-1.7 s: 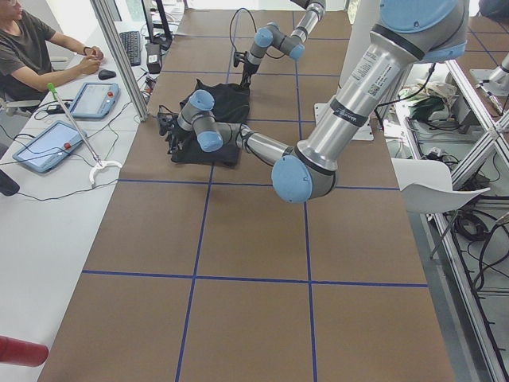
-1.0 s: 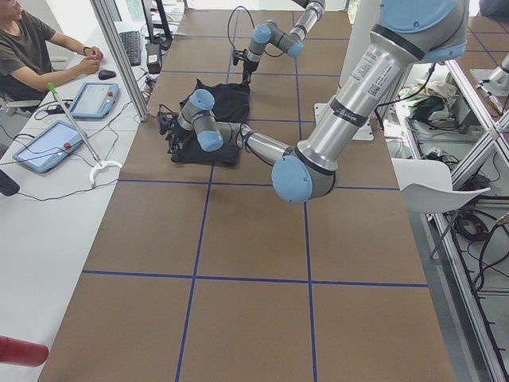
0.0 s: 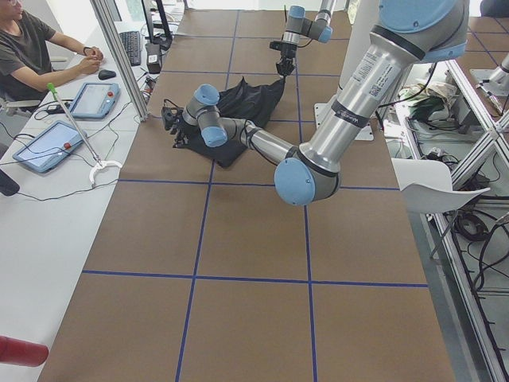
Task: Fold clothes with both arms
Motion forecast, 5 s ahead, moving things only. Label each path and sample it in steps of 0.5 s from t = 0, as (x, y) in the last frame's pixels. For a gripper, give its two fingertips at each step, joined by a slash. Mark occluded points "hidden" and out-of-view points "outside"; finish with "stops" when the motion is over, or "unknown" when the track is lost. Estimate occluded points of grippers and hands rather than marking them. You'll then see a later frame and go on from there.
black shirt: (231, 120) (255, 117) (264, 116) (263, 116) (263, 116) (263, 116) (262, 116) (260, 115) (240, 124) (221, 133) (212, 137)
robot's left gripper: (175, 146)/(173, 134) (197, 140)/(195, 128) (239, 136)/(235, 124) (262, 143)/(257, 132) (259, 150)/(254, 139) (254, 155)/(249, 144) (249, 158)/(245, 148) (233, 151)/(233, 150) (186, 139)/(186, 138) (155, 130)/(155, 128) (165, 143)/(166, 127)
robot's right gripper: (282, 84)/(282, 84) (315, 89)/(315, 88) (319, 90)/(327, 88) (287, 81)/(299, 80) (260, 78)/(272, 75) (255, 80)/(266, 76) (254, 79)/(265, 75) (251, 78)/(263, 74) (252, 78)/(263, 74) (251, 79)/(262, 75) (256, 94)/(264, 88)

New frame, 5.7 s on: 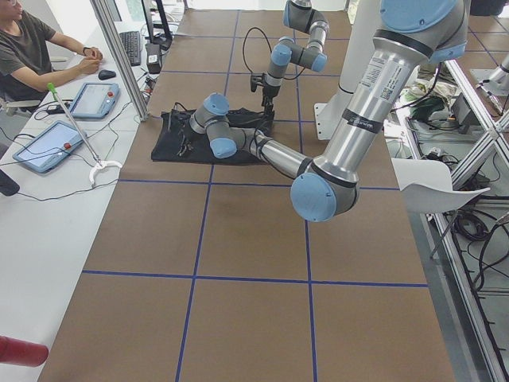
black shirt: (212, 137) (212, 137) (212, 137) (212, 137) (212, 136) (216, 135) (230, 129) (235, 127) stops
robot's right gripper: (265, 118)/(263, 107) (263, 121)/(260, 113) (268, 120)/(264, 113) (268, 119)/(267, 116) (267, 115)/(267, 115) (274, 101)/(274, 101) (290, 97)/(290, 97) (287, 98)/(287, 90) (278, 106)/(284, 101) (275, 107)/(282, 103) (274, 108)/(280, 103)

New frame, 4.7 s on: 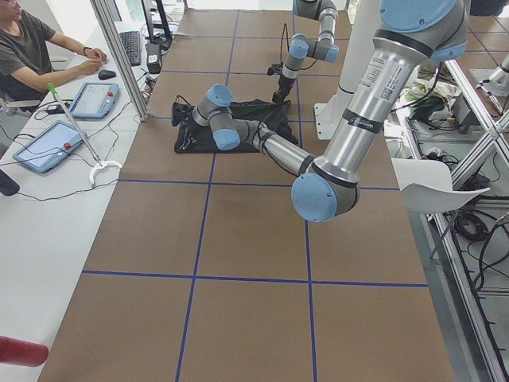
black shirt: (235, 127) (235, 127) (235, 127) (235, 127) (235, 127) (235, 127) (239, 124) (243, 122) (247, 120) stops
robot's left gripper: (182, 149)/(182, 130) (182, 150)/(183, 131) (183, 150)/(183, 131) (183, 149)/(183, 130) (184, 148)/(184, 129) (186, 146)/(185, 126) (227, 134)/(222, 114) (281, 134)/(272, 117) (304, 137)/(295, 124) (309, 138)/(301, 128) (309, 136)/(304, 131)
robot's right gripper: (275, 107)/(281, 103) (273, 108)/(279, 103) (272, 111)/(279, 106) (273, 110)/(277, 107) (275, 108)/(275, 108) (277, 103)/(278, 102) (282, 101)/(282, 100) (286, 96)/(287, 96) stops

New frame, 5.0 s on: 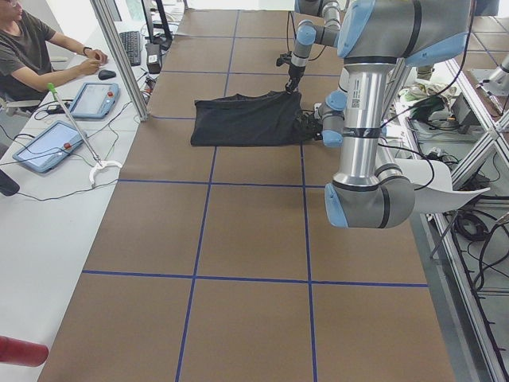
black shirt: (249, 120) (251, 119) (253, 118) (250, 118) (241, 119) (231, 119) (229, 119) stops
robot's left gripper: (308, 136)/(305, 131) (309, 132)/(309, 132) (311, 125)/(311, 124) (302, 104)/(302, 104) (263, 103)/(263, 103) (225, 119)/(225, 119) (190, 135)/(187, 126) (191, 136)/(185, 119) (189, 131)/(185, 114) stops
robot's right gripper: (289, 97)/(290, 96) (289, 96)/(290, 96) (292, 90)/(293, 90) (286, 82)/(286, 82) (255, 81)/(255, 81) (227, 88)/(228, 88) (195, 100)/(200, 97) (185, 97)/(196, 90) (222, 102)/(228, 95) (228, 102)/(228, 102) (205, 106)/(205, 106)

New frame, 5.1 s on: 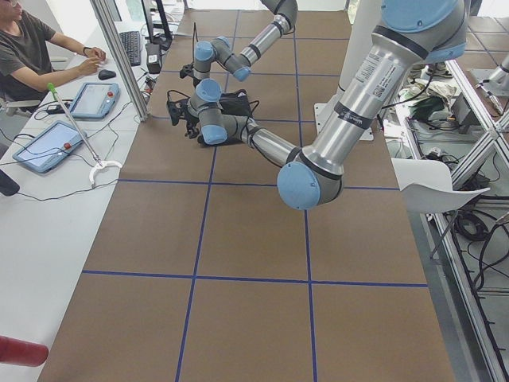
robot's left gripper: (187, 134)/(182, 116) (187, 136)/(182, 118) (197, 157)/(199, 138) (202, 183)/(211, 164) (207, 221)/(221, 201) (212, 243)/(227, 222) (218, 241)/(232, 218) (212, 233)/(223, 209) (207, 234)/(219, 211) (213, 237)/(224, 212) (220, 247)/(230, 222)
robot's right gripper: (200, 105)/(200, 105) (190, 95)/(190, 95) (195, 70)/(195, 70) (232, 41)/(232, 41) (254, 24)/(254, 23) (263, 20)/(263, 13) (267, 16)/(266, 9) (267, 15)/(265, 9) (263, 15)/(261, 8) stops

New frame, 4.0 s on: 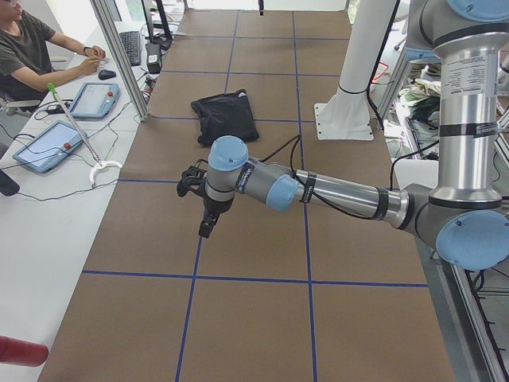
robot's left gripper: (206, 234)/(219, 211) (214, 237)/(225, 213) (220, 247)/(230, 222) (218, 243)/(227, 218) stops

